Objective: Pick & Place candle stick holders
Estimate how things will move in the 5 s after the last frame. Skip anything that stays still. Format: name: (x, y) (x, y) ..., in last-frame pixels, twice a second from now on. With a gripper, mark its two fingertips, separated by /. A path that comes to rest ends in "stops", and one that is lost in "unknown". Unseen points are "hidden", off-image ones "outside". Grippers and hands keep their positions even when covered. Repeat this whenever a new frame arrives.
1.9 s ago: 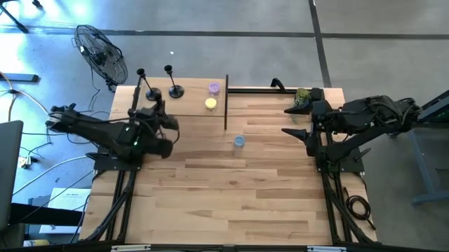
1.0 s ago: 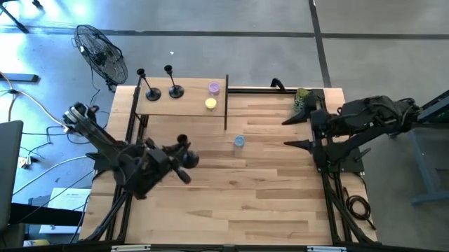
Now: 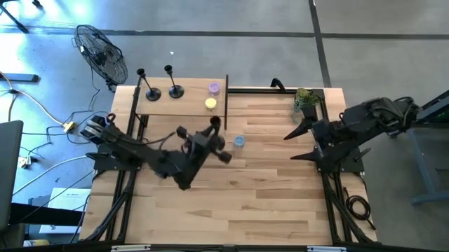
black candlestick holder: (216, 134) (195, 115) (176, 100) (165, 95) (163, 97) (162, 99) stops
robot's left gripper: (219, 123)/(220, 124) (197, 97)/(198, 97) (176, 86)/(178, 86) (162, 82)/(163, 82) (159, 85)/(160, 85) (157, 88)/(159, 88) (157, 86)/(158, 86) (158, 88)/(162, 88) (158, 88)/(162, 87) (157, 87)/(163, 87) (156, 89)/(166, 88)
robot's right gripper: (289, 158)/(283, 140) (289, 157)/(284, 139) (286, 149)/(283, 130) (286, 143)/(284, 124) (285, 138)/(284, 120) (283, 132)/(283, 115) (281, 126)/(282, 109) stops

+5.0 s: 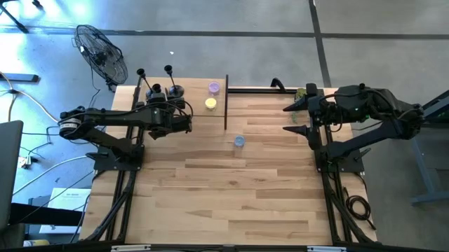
robot's left gripper: (156, 89)/(166, 88) (158, 89)/(167, 89) (160, 90)/(169, 90) (159, 92)/(169, 93) (167, 101)/(176, 103) (161, 100)/(171, 101) (162, 102)/(172, 103) (164, 105)/(173, 107) (169, 121)/(177, 123) (188, 158)/(194, 163) (192, 163)/(197, 168)
robot's right gripper: (282, 128)/(282, 111) (282, 128)/(281, 111) (282, 129)/(282, 113) (282, 130)/(282, 114) (283, 134)/(281, 117) (284, 139)/(282, 122) (284, 138)/(282, 121) (283, 138)/(281, 121) (284, 140)/(281, 123) (288, 145)/(286, 129) (260, 150)/(259, 135)

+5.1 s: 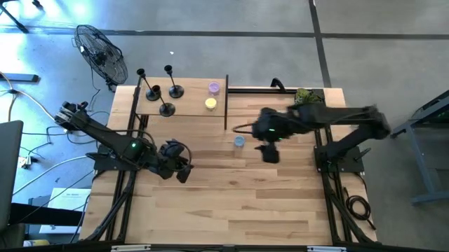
robot's right gripper: (255, 148)/(255, 134) (242, 143)/(245, 131) (237, 138)/(243, 128) (238, 142)/(244, 132) (237, 145)/(242, 135) (237, 147)/(242, 137) (236, 143)/(241, 133) (237, 146)/(241, 136) stops

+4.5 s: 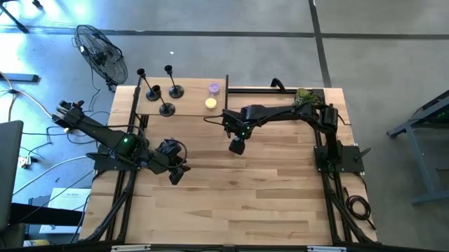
robot's left gripper: (186, 162)/(190, 169) (186, 162)/(190, 169) (186, 162)/(190, 169) (186, 162)/(190, 169) (186, 162)/(190, 169) (186, 163)/(190, 170) (186, 163)/(190, 170) (186, 163)/(190, 170) (187, 163)/(190, 169) (197, 156)/(200, 164) (203, 156)/(204, 165)

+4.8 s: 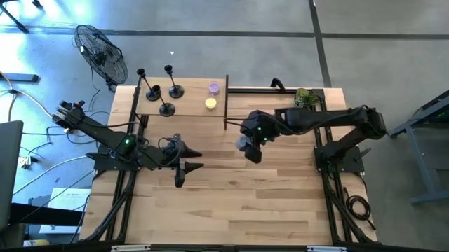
small blue candle holder: (243, 143) (242, 148) (241, 152) (241, 156) (241, 157) (241, 158) (241, 159) (241, 161) stops
robot's left gripper: (203, 156)/(204, 165) (202, 155)/(204, 168) (206, 162)/(208, 180) (213, 150)/(218, 170) (222, 154)/(222, 171) (223, 145)/(226, 164) (229, 148)/(229, 171) (232, 149)/(230, 171) (237, 152)/(233, 173) stops
robot's right gripper: (240, 150)/(242, 140) (240, 155)/(242, 145) (241, 159)/(242, 149) (238, 163)/(238, 152) (237, 164)/(237, 153) (238, 165)/(237, 154) (239, 169)/(238, 158) (238, 170)/(237, 159) stops

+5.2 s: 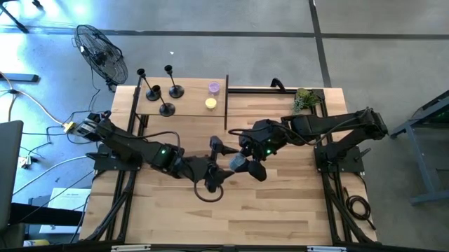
small blue candle holder: (238, 162) (238, 163) (238, 163) (238, 163) (238, 160) (238, 154) (237, 144) (238, 139) stops
robot's left gripper: (238, 151)/(235, 171) (241, 153)/(237, 170) (241, 157)/(237, 167) (241, 157)/(238, 166) (241, 155)/(238, 164) (240, 154)/(237, 163) (235, 137)/(236, 146) (238, 137)/(239, 145) stops
robot's right gripper: (235, 171)/(235, 161) (235, 171)/(235, 161) (236, 171)/(235, 161) (236, 171)/(235, 161) (231, 168)/(231, 156) (232, 163)/(232, 150) (250, 148)/(249, 133) (246, 146)/(245, 129) (238, 148)/(236, 131) (235, 153)/(232, 136) (235, 153)/(232, 137)

